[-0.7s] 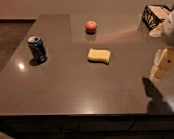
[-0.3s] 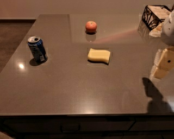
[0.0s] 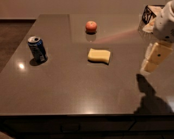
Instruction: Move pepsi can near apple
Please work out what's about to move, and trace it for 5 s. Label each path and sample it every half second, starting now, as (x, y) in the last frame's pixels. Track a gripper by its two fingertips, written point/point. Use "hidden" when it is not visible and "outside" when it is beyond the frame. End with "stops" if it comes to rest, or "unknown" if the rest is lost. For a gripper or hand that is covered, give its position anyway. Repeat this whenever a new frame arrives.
blue pepsi can: (38, 50) (38, 50) (38, 50) (38, 50) (38, 50) (38, 50) (38, 50) (38, 50) (38, 50) (38, 49) (44, 42)
robot gripper: (144, 74)/(144, 65) (119, 63)/(119, 55) (95, 59)/(96, 51) (72, 59)/(73, 51) (54, 58)/(55, 50) (41, 57)/(43, 49) (36, 56)/(39, 48) (33, 56)/(36, 47) (31, 55)/(35, 46) (33, 51)/(36, 45) (39, 44)/(42, 38)

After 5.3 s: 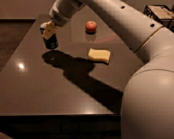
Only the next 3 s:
blue pepsi can: (49, 36) (66, 28) (77, 26) (87, 27) (92, 27) (94, 28) (95, 30)
robot gripper: (45, 37)/(47, 32) (62, 29)/(63, 24) (74, 27)/(75, 22) (83, 27)/(85, 23) (88, 27)/(89, 23) (91, 28)/(92, 24) (92, 29)/(93, 24)

